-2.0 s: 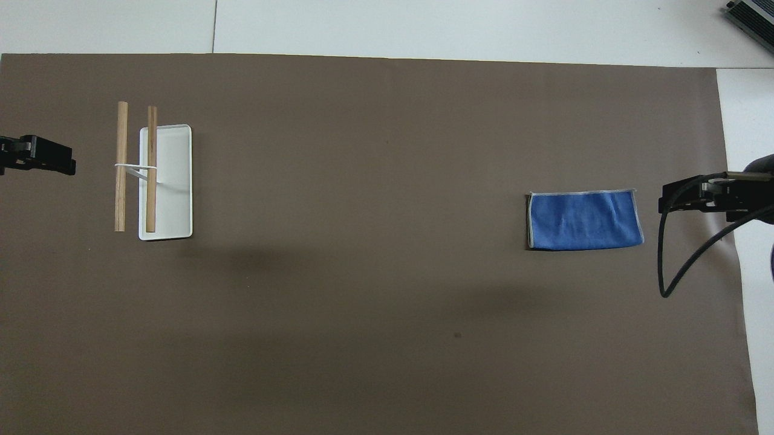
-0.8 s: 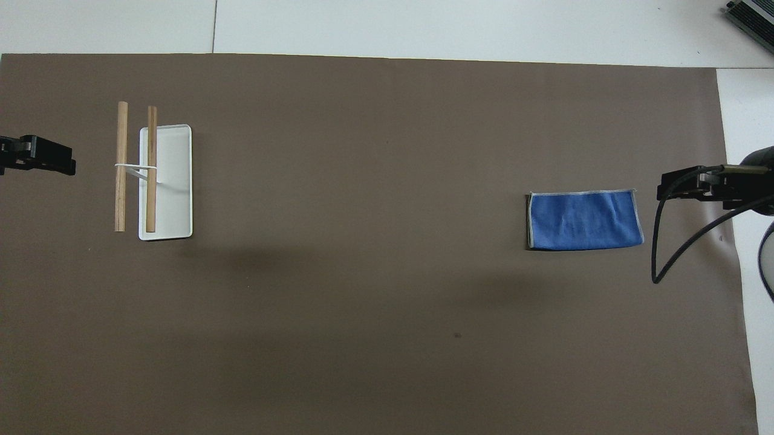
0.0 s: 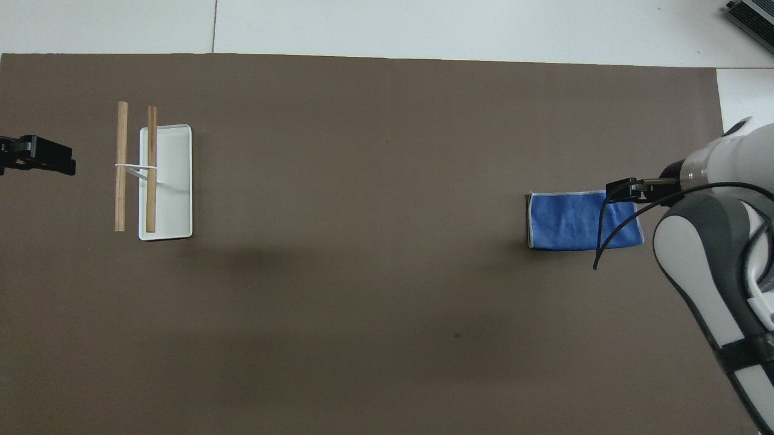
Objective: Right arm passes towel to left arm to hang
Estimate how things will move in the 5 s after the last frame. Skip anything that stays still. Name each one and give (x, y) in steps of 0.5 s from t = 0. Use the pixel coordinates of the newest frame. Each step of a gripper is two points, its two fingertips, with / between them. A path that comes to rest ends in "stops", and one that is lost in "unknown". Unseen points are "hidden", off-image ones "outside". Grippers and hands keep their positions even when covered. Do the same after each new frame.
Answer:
blue towel: (584, 220) (584, 220) (584, 220) (584, 220) (584, 220) (584, 217) (558, 217) (511, 212) (467, 202) (396, 185) (363, 175)
robot's left gripper: (68, 167)/(0, 167) (68, 167)/(0, 167) (68, 167)/(0, 167) (68, 167)/(0, 167) (68, 167)/(0, 167) (68, 167)/(0, 167) (68, 167)/(0, 167) (68, 167)/(0, 167) (78, 166)/(13, 170) (147, 155)/(107, 183) (219, 144)/(198, 190)
robot's right gripper: (660, 200)/(609, 198) (628, 201)/(584, 199) (612, 207)/(570, 206) (603, 216)/(563, 214) (592, 214)/(568, 213) (581, 214)/(576, 214) (563, 213)/(558, 213) (505, 202)/(500, 202) (454, 193)/(449, 191) (400, 179)/(396, 176) (369, 167)/(365, 163)

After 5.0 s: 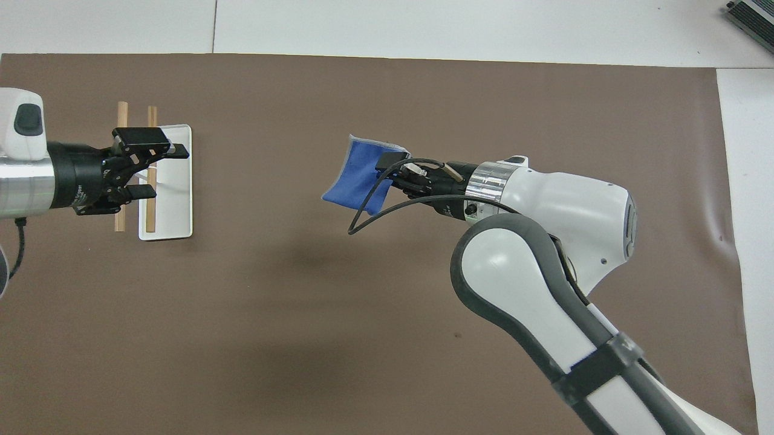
blue towel: (363, 175) (331, 166) (326, 169) (329, 166) (331, 166) (337, 168) (315, 166) (221, 163) (180, 185) (146, 183) (114, 176)
robot's left gripper: (219, 144)/(198, 190) (280, 145)/(273, 197) (292, 142)/(292, 197) (301, 151)/(303, 189) (315, 167)/(315, 184) (316, 176)/(316, 177) (289, 164)/(289, 165) (193, 145)/(193, 146) (125, 158)/(126, 159) (48, 148)/(48, 149) (59, 143)/(59, 144)
robot's right gripper: (369, 167)/(365, 163) (351, 168)/(348, 163) (347, 170)/(344, 165) (351, 167)/(348, 162) (351, 167)/(348, 162) (351, 167)/(347, 162) (381, 177)/(367, 156) (450, 190)/(426, 158) (500, 209)/(464, 188) (548, 211)/(502, 197) (579, 201)/(530, 189)

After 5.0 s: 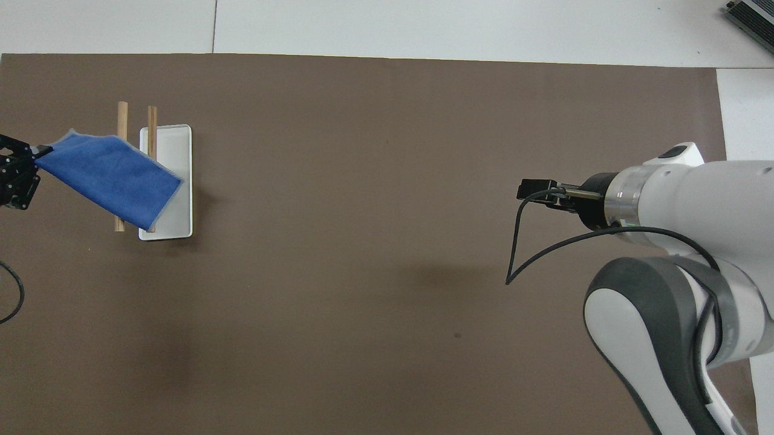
blue towel: (114, 176) (126, 159) (145, 147) (157, 142) (161, 141) (164, 148) (134, 148) (126, 147) (139, 154) (145, 155) (146, 155)
robot's left gripper: (59, 143)/(59, 144) (73, 112)/(74, 113) (93, 106)/(94, 107) (127, 104)/(127, 105) (149, 112)/(149, 113) (135, 115)/(135, 116) (56, 124)/(57, 125) (73, 150)/(74, 152) (90, 169)/(90, 170) (103, 168)/(105, 177) (90, 157)/(97, 188)
robot's right gripper: (579, 201)/(530, 189) (622, 194)/(565, 185) (694, 185)/(630, 172) (693, 198)/(629, 185) (690, 204)/(627, 193) stops

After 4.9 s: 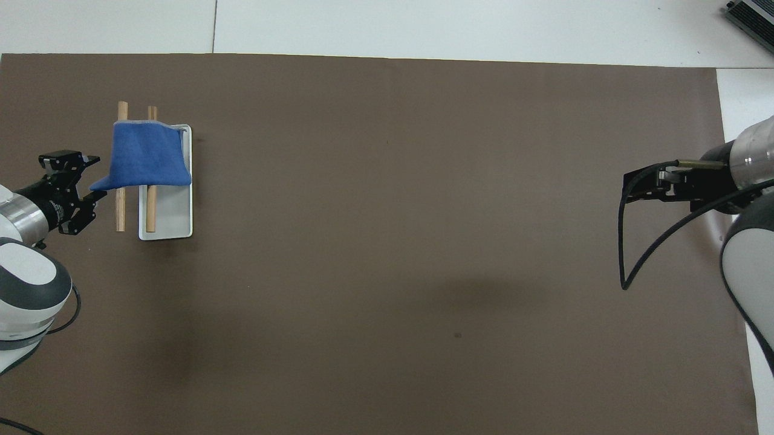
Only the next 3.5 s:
robot's left gripper: (91, 158)/(99, 189) (77, 152)/(80, 184) (34, 138)/(29, 174) (0, 130)/outside (69, 153)/(28, 175) (67, 189)/(18, 196) (56, 195)/(5, 194) (56, 169)/outside
robot's right gripper: (691, 204)/(627, 196) (703, 209)/(637, 199) stops

